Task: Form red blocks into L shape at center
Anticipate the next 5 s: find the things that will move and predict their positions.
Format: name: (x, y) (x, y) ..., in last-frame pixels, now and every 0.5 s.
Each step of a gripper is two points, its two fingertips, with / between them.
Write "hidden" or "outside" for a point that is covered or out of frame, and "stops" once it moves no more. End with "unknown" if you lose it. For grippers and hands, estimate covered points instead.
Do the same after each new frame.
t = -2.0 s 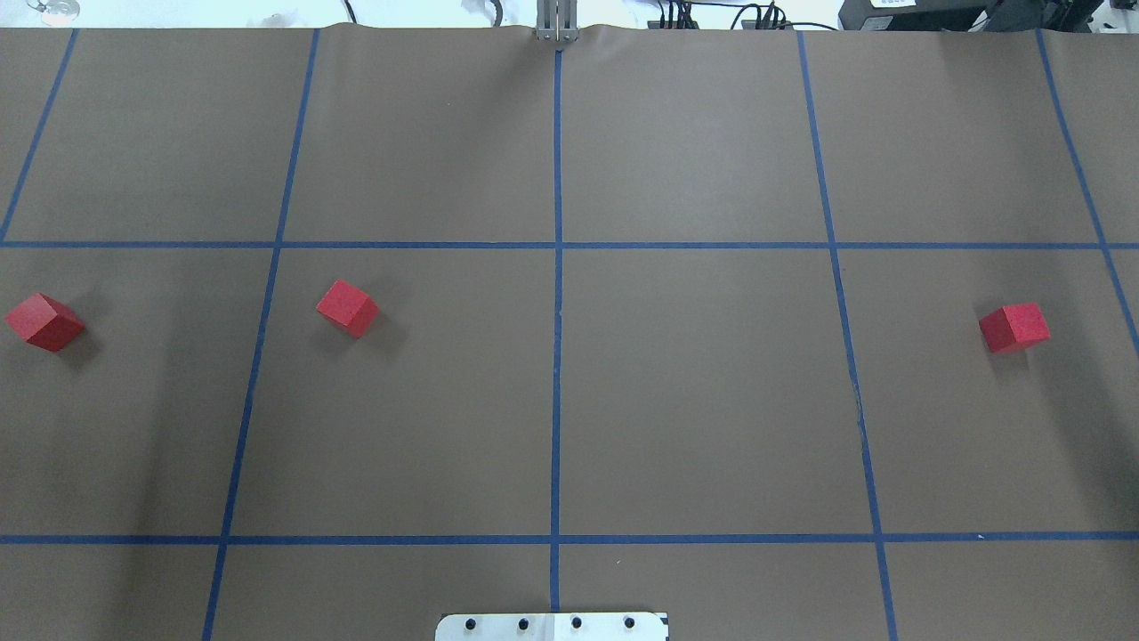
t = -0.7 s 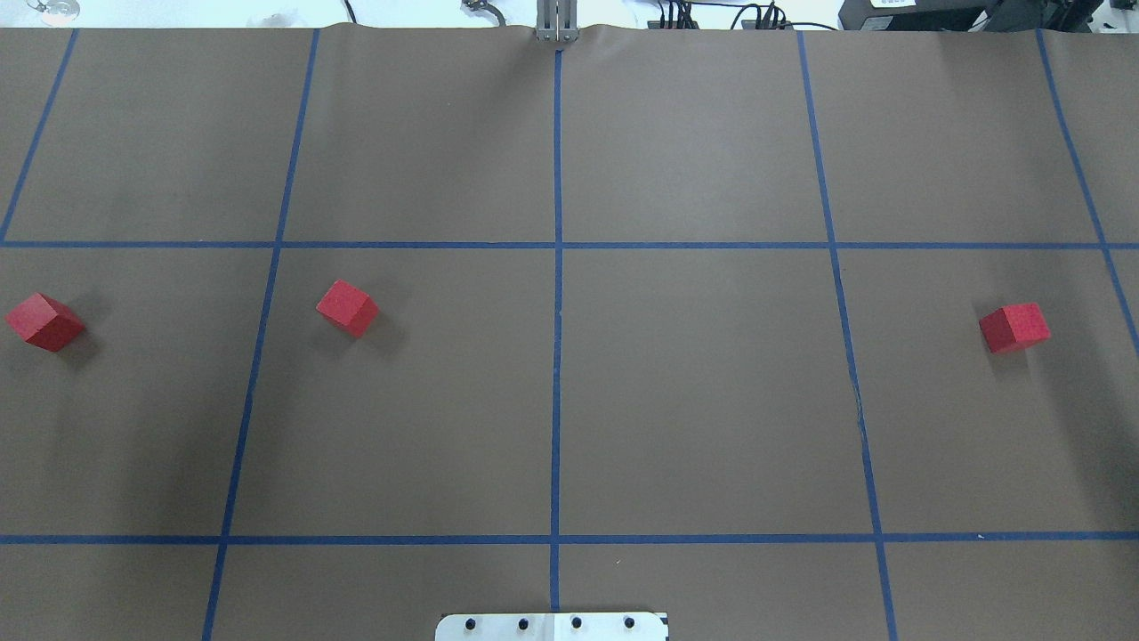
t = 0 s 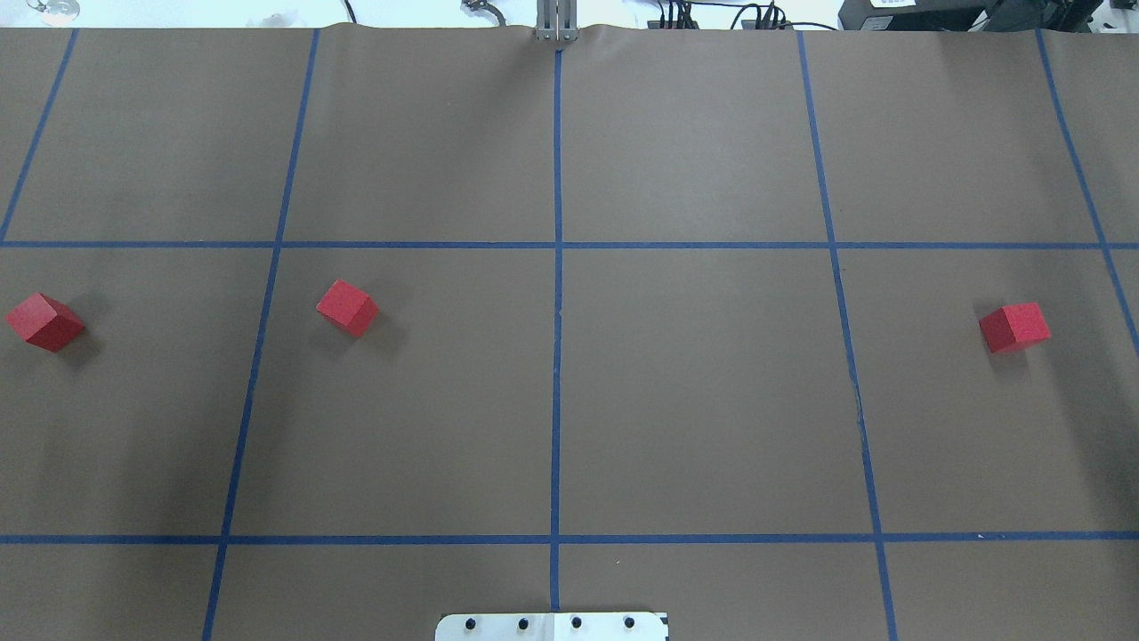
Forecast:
red cube: (1014, 328) (1014, 328) (1014, 328) (1014, 328) (1014, 328) (1013, 329) (973, 301) (814, 282) (680, 312) (574, 342) (554, 354)
robot's right gripper: outside outside outside (1032, 301)/(1090, 292) (993, 315)/(1049, 304) (1000, 324)/(1035, 317) (968, 301)/(1000, 294) (780, 261)/(815, 262) (625, 291)/(662, 296) (558, 330)/(595, 337) (541, 343)/(577, 350)

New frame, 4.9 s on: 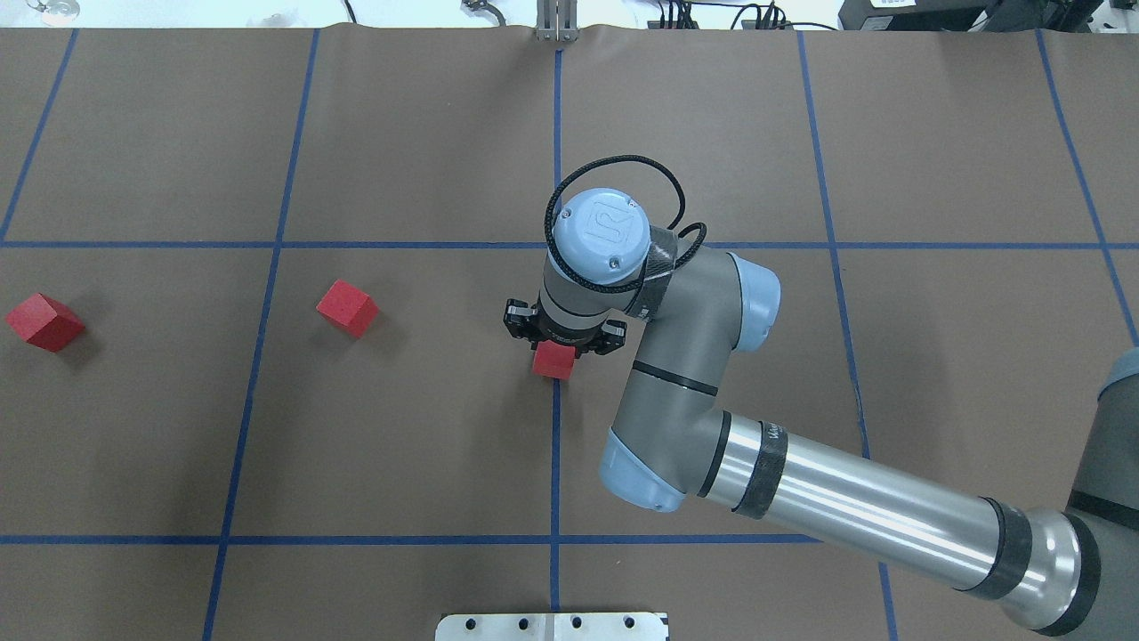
red cube: (347, 308) (347, 308) (347, 308) (347, 308) (347, 308) (347, 308) (347, 308) (368, 301) (402, 289) (456, 280) (519, 273)
robot's left gripper: outside outside outside (142, 275)/(206, 238) (273, 291)/(329, 246) (306, 307)/(358, 263) (308, 316)/(359, 273) (319, 325)/(357, 293) (360, 309)/(390, 284) (442, 258)/(480, 251) (506, 261)/(543, 265)
robot's right gripper: (541, 343)/(577, 350) (538, 342)/(575, 348) (528, 339)/(584, 345) (567, 311)/(635, 315) (685, 290)/(752, 289) (703, 291)/(769, 289) (708, 292)/(774, 290) (711, 291)/(777, 289) (718, 284)/(784, 283) (771, 270)/(837, 265) (800, 266)/(866, 258)

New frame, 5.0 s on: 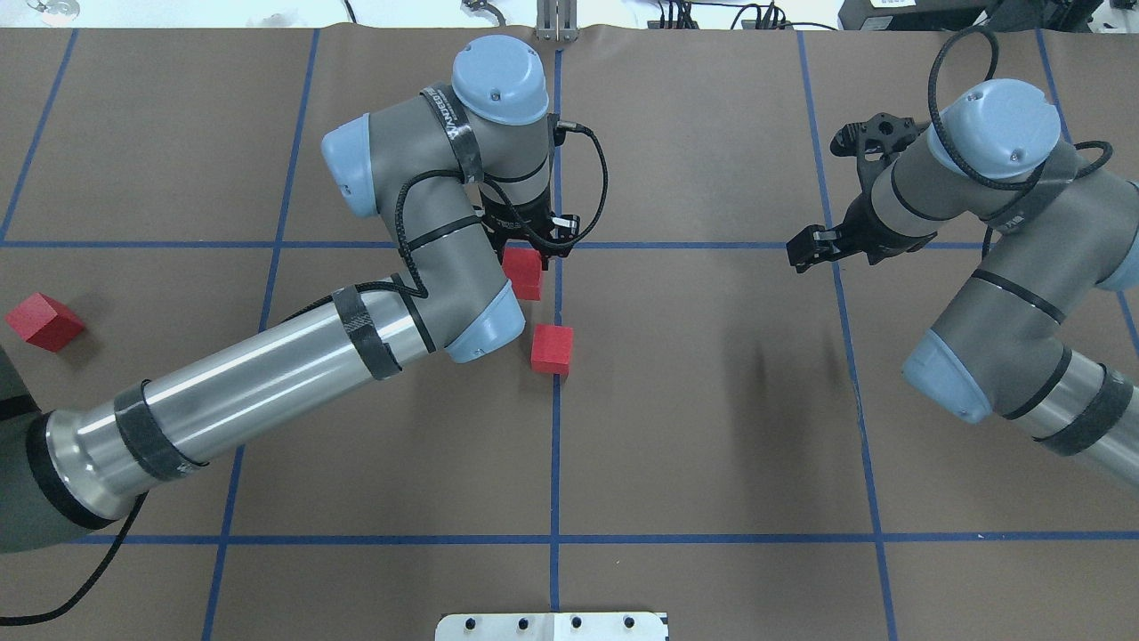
red cube: (521, 272) (542, 292) (554, 307) (555, 315) stops
robot's left gripper: (507, 261)/(545, 266) (538, 289)/(575, 293) (538, 294)/(575, 298) (538, 302)/(575, 306) (539, 310)/(576, 313) (537, 307)/(574, 311) (536, 306)/(573, 310) (536, 305)/(573, 309) (521, 299)/(585, 305) (515, 269)/(584, 273) (354, 264)/(425, 271)
robot's right gripper: (801, 266)/(867, 258) (804, 266)/(870, 257) (804, 266)/(870, 258) (804, 266)/(870, 257) (803, 265)/(869, 257) (803, 266)/(869, 257) (803, 266)/(869, 257) (802, 266)/(868, 258) (803, 266)/(869, 258) (804, 265)/(871, 256) (818, 250)/(885, 243)

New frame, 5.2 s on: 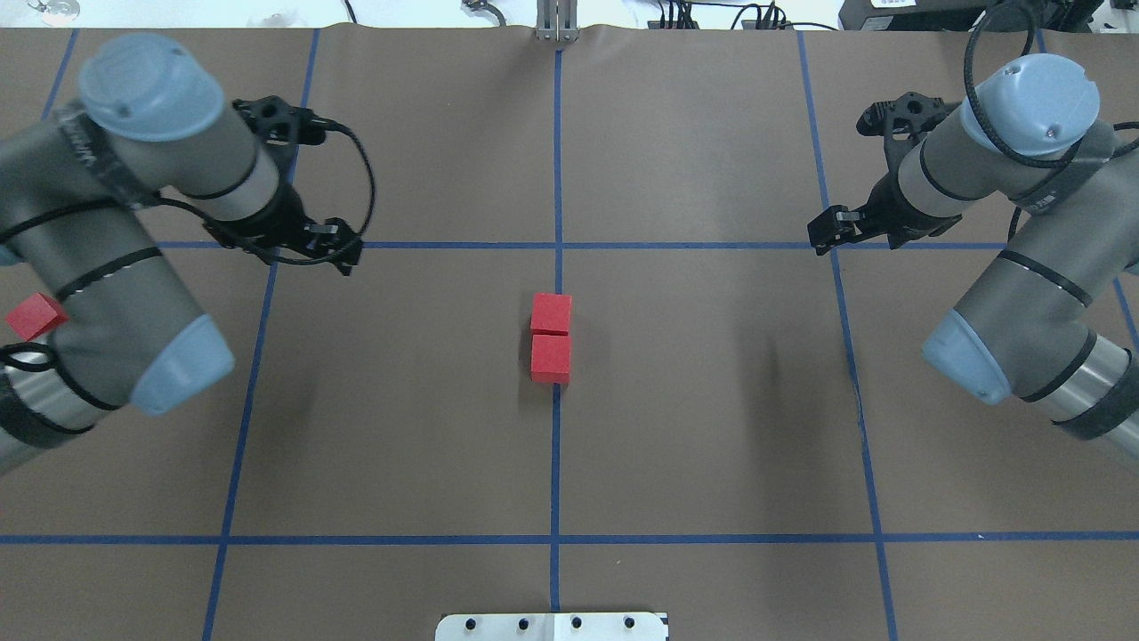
red cube: (46, 322) (46, 322) (46, 322) (46, 322) (46, 322) (47, 321) (58, 309) (115, 266) (320, 279) (428, 286) (471, 292)
robot's left gripper: (273, 259)/(342, 269) (52, 229)/(112, 256) (9, 248)/(58, 284) (11, 271)/(57, 305) (27, 288)/(70, 321) (38, 301)/(73, 329) (47, 290)/(77, 307) (105, 260)/(149, 251) (324, 284)/(356, 257) (416, 307)/(430, 273) (458, 310)/(463, 275)

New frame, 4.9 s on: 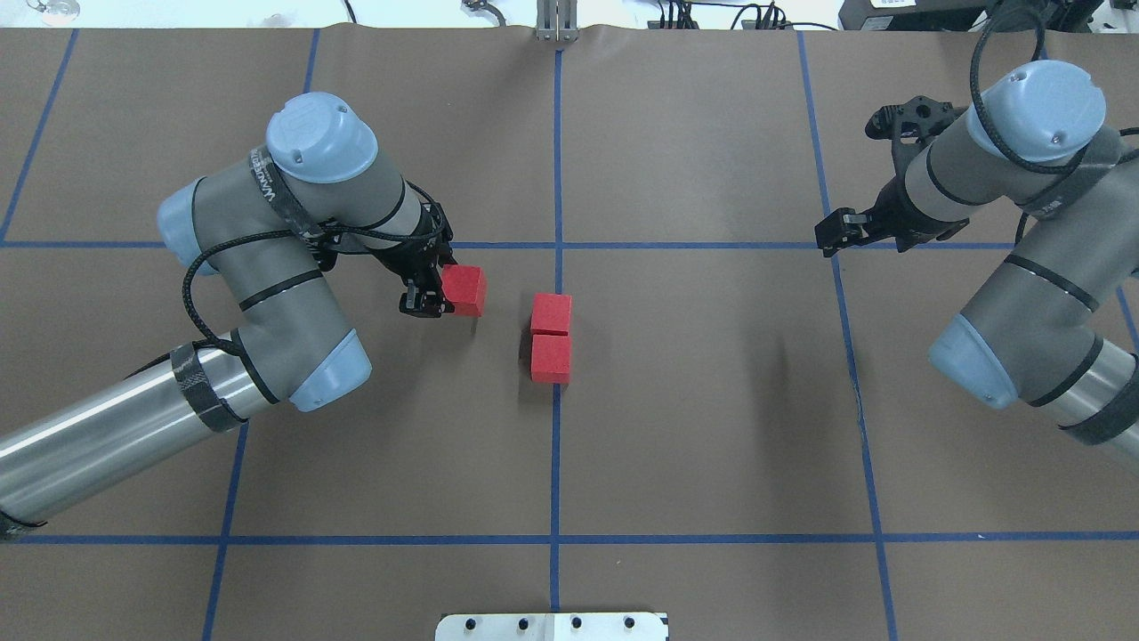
red cube: (463, 290) (493, 297) (502, 308) (506, 307) stops
robot's left gripper: (448, 309)/(455, 274) (481, 318)/(484, 282) (491, 328)/(493, 293) (493, 329)/(496, 294) (500, 326)/(502, 291) stops

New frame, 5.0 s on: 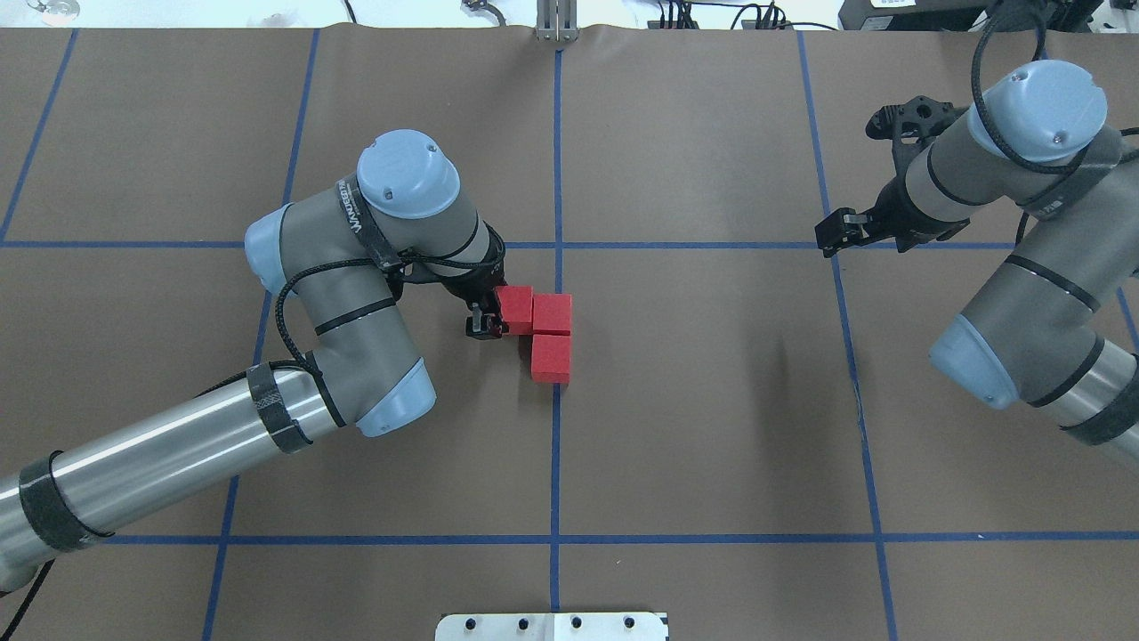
robot's left gripper: (503, 329)/(504, 294) (502, 330)/(503, 295) (502, 331)/(504, 296) (500, 341)/(503, 282) (497, 335)/(502, 274) (380, 360)/(408, 295) (151, 371)/(216, 323) outside/(11, 294) outside outside outside
robot's right gripper: (828, 250)/(896, 245) (827, 250)/(895, 245) (827, 250)/(895, 245) (826, 249)/(894, 244) (831, 244)/(899, 239) (872, 214)/(941, 213) (969, 173)/(1038, 172) (1068, 157)/(1135, 154) (1127, 168)/outside outside outside

